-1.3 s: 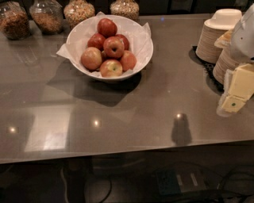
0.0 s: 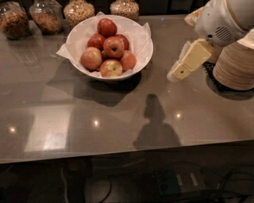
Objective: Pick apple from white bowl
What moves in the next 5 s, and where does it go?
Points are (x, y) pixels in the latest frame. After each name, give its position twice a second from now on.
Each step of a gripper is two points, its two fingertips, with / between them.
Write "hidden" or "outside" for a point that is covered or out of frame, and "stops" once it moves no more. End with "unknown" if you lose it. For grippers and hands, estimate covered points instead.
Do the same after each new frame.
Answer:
robot gripper with yellow fingers: (173, 80)/(169, 77) (152, 63)/(149, 60) (136, 54)/(133, 51) (122, 53)/(119, 49) (111, 54)/(109, 49) (107, 55)/(105, 50) (105, 54)/(107, 44) (106, 50)/(111, 36) (105, 52)/(112, 35) (104, 57)/(111, 39) (103, 60)/(111, 41)

